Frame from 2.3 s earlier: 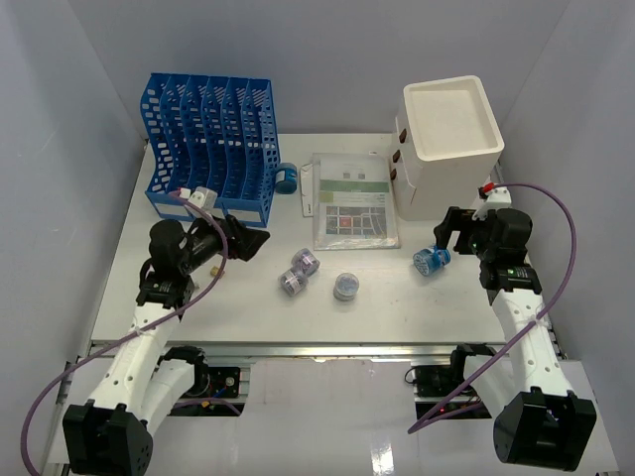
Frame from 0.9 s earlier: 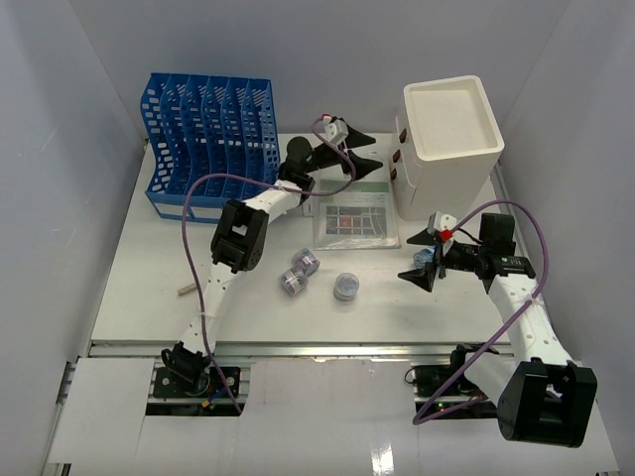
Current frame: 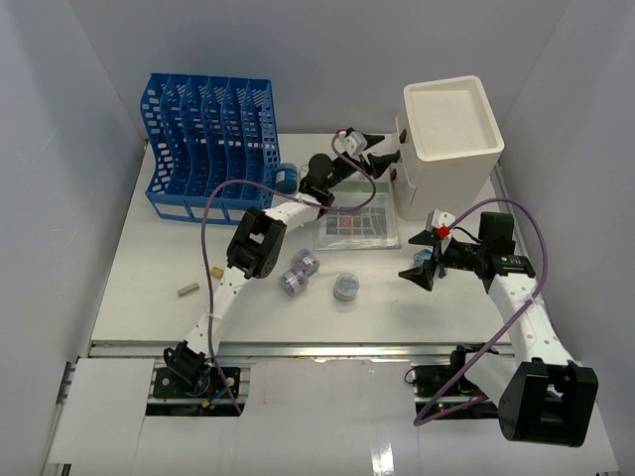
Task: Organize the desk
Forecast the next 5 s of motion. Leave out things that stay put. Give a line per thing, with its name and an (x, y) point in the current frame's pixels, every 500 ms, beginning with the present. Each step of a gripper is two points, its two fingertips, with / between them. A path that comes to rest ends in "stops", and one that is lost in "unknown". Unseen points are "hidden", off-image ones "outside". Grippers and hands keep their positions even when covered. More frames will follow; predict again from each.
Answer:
cream drawer cabinet: (446, 148) (446, 148) (446, 148) (446, 148) (447, 152) (452, 167) (453, 173) stops
cream top drawer: (446, 134) (446, 134) (446, 134) (446, 134) (447, 139) (453, 156) (454, 163) (455, 164) (454, 165) (423, 168) (412, 170)
robot's left gripper: (384, 137)/(397, 155) (349, 132)/(367, 149) (335, 164)/(354, 181) (332, 171)/(350, 189) (334, 173)/(351, 192) (354, 179)/(367, 201) (390, 157)/(399, 180) (405, 162)/(410, 176) (405, 172)/(405, 172) (355, 172)/(355, 172) (341, 152)/(356, 174)
robot's right gripper: (398, 271)/(408, 240) (383, 190)/(413, 166) (408, 151)/(441, 144) (411, 155)/(434, 150) (418, 156)/(424, 155) (426, 184)/(433, 182) (424, 185)/(431, 184) (424, 187)/(431, 186) (425, 186)/(432, 185) (425, 186)/(434, 184) (410, 200)/(442, 180)

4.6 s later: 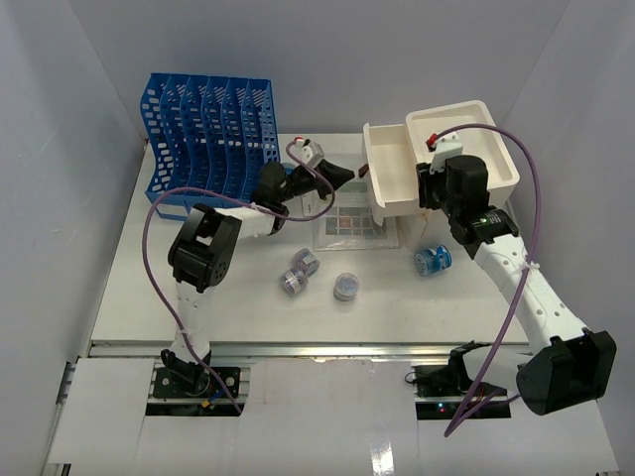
blue patterned jar: (433, 261) (433, 261) (433, 261) (433, 261) (433, 261) hidden hidden (417, 256) (392, 234) (396, 183) (394, 183)
robot's left gripper: (354, 173)/(355, 174) (334, 143)/(351, 165) (278, 185)/(303, 200) (258, 237)/(281, 246) (262, 245)/(284, 253) (263, 247)/(285, 255) (263, 246)/(284, 255) (262, 248)/(284, 255) (265, 248)/(287, 254) stops
robot's right gripper: (419, 187)/(438, 182) (411, 202)/(442, 178) (411, 269)/(431, 238) (434, 291)/(458, 268) (427, 278)/(455, 262) (424, 268)/(455, 257) (419, 268)/(449, 261) (412, 268)/(436, 255) (394, 263)/(403, 234) (398, 170)/(422, 151) (390, 175)/(416, 161)

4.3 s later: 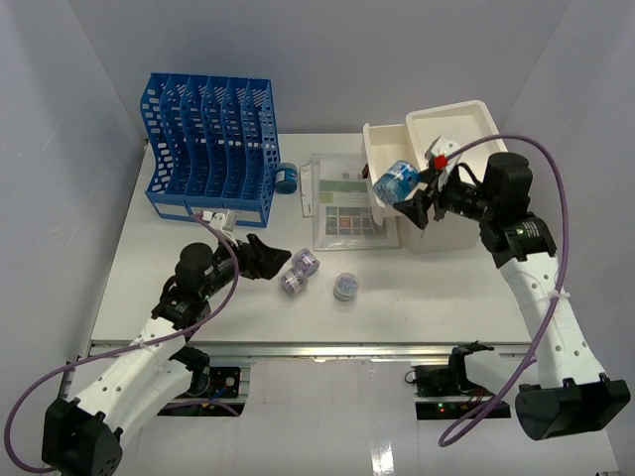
robot's left gripper: (267, 248)/(289, 252) (267, 248)/(290, 251) (267, 249)/(290, 251) (268, 252)/(290, 252) (277, 231)/(305, 228) (276, 199)/(307, 201) (273, 173)/(302, 175) (275, 175)/(302, 179) (275, 183)/(300, 187) stops
robot's right gripper: (394, 202)/(413, 176) (395, 173)/(421, 159) (388, 180)/(414, 167) (383, 182)/(412, 165) (375, 229)/(391, 197) (376, 268)/(386, 235) (384, 275)/(395, 245) (385, 275)/(396, 244) (384, 276)/(395, 246) stops

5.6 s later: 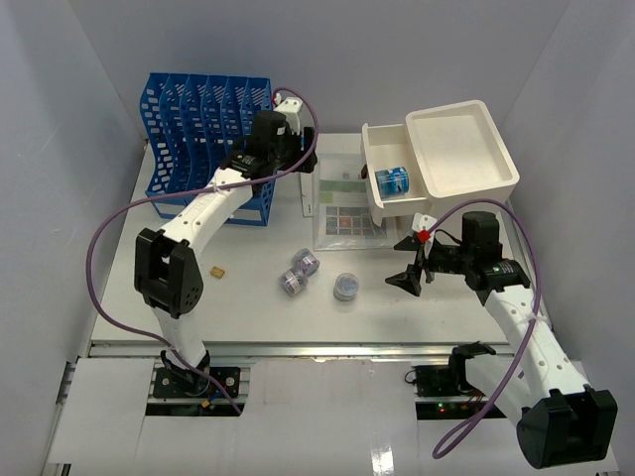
blue jar with white label: (301, 145) (359, 128) (385, 140) (389, 148) stops
robot's left gripper: (291, 156)/(315, 159) (358, 125)/(380, 134) (363, 139)/(387, 142) (363, 137)/(390, 139) (341, 143)/(357, 145) (288, 188)/(314, 193) (271, 225)/(296, 227) (268, 239)/(291, 241) (267, 242)/(290, 243) stops
robot's right gripper: (385, 278)/(393, 247) (386, 277)/(395, 246) (387, 279)/(395, 248) (387, 281)/(395, 250) (389, 247)/(403, 214) (358, 145)/(391, 133) (373, 138)/(408, 135) (373, 138)/(408, 134) stops

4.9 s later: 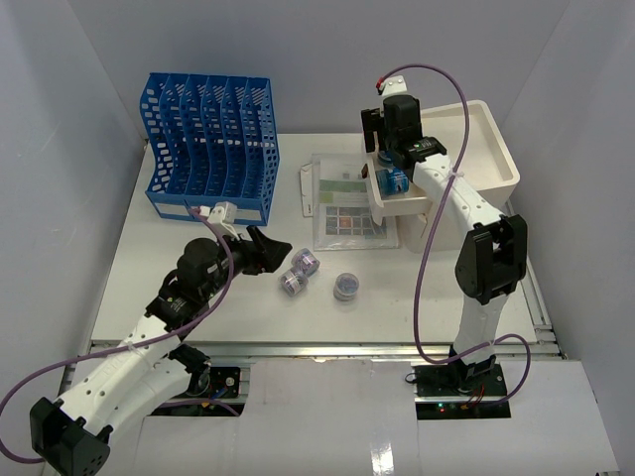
blue jar with white label: (390, 148) (390, 147) (390, 148) (389, 150) (388, 154) (392, 144) (389, 166) (370, 181) (355, 185) (350, 182) (375, 171)
robot's left gripper: (267, 244)/(290, 244) (266, 247)/(288, 247) (262, 249)/(285, 249) (265, 250)/(288, 250) (291, 222)/(314, 222) (325, 176)/(346, 172) (340, 160)/(353, 146) (355, 178)/(363, 163) (354, 186)/(362, 172) (352, 187)/(360, 175) (349, 127)/(366, 125)
robot's right gripper: (376, 136)/(407, 130) (377, 144)/(406, 132) (375, 147)/(402, 128) (375, 152)/(396, 135) (374, 153)/(395, 138) (382, 130)/(407, 114) (381, 160)/(404, 139) (358, 186)/(375, 161) (339, 189)/(353, 162) (338, 193)/(356, 159) (372, 186)/(395, 151)

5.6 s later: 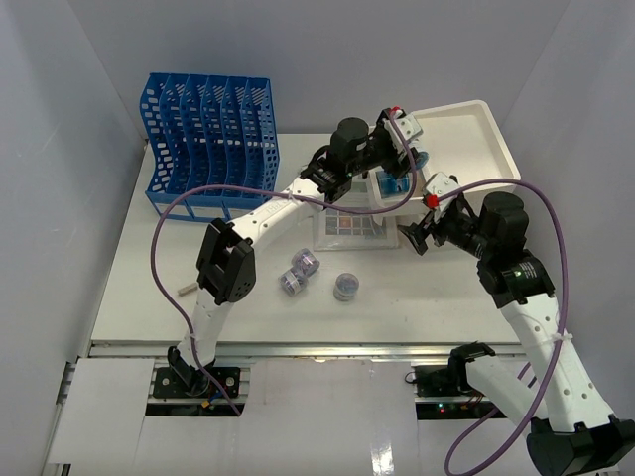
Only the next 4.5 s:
cream top drawer: (411, 170) (411, 170) (411, 170) (411, 170) (411, 170) (414, 169) (438, 166) (455, 164) stops
blue patterned jar: (393, 180) (393, 180) (393, 181) (392, 181) (392, 181) (395, 181) (417, 179) hidden hidden hidden
blue jar with white label: (411, 159) (395, 143) (390, 143) (388, 152) (385, 154) (388, 154) (409, 154) hidden hidden hidden
robot's left gripper: (405, 129)/(421, 154) (389, 112)/(406, 136) (380, 117)/(398, 141) (374, 113)/(399, 137) (312, 142)/(320, 140) (351, 178)/(359, 175) (388, 166)/(396, 163) (402, 169)/(412, 164) (386, 186)/(404, 188) (389, 174)/(401, 194)
robot's right gripper: (398, 224)/(423, 194) (401, 230)/(426, 201) (408, 221)/(436, 196) (406, 196)/(439, 175) (405, 168)/(437, 162) (418, 161)/(425, 159) (417, 161)/(423, 160) stops

